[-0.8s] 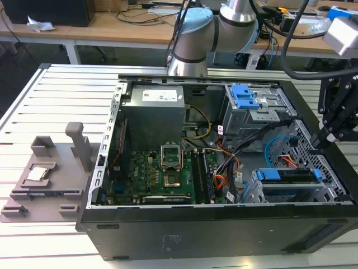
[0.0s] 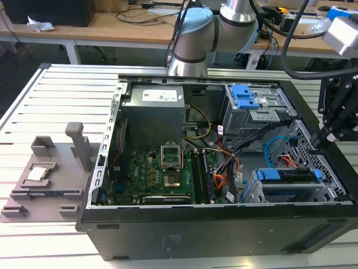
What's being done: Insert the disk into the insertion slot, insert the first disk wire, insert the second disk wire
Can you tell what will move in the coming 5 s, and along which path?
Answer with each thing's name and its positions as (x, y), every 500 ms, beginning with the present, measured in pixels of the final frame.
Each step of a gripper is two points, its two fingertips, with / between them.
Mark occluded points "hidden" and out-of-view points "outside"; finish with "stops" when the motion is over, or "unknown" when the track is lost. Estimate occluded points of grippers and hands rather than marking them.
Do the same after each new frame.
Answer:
blue SATA cable: (275, 150) (275, 150) (275, 150) (275, 150) (275, 150) (275, 151) (275, 151) (275, 152) (275, 153) (276, 158) (276, 159)
gripper: (317, 144)/(317, 144) (315, 141)/(319, 147) (311, 139)/(318, 149) (298, 134)/(304, 143) (290, 132)/(296, 141) (288, 134)/(294, 143) (288, 135)/(294, 144) (291, 139)/(291, 140) (294, 146)/(294, 147) (296, 161)/(296, 161) (294, 164)/(294, 164)

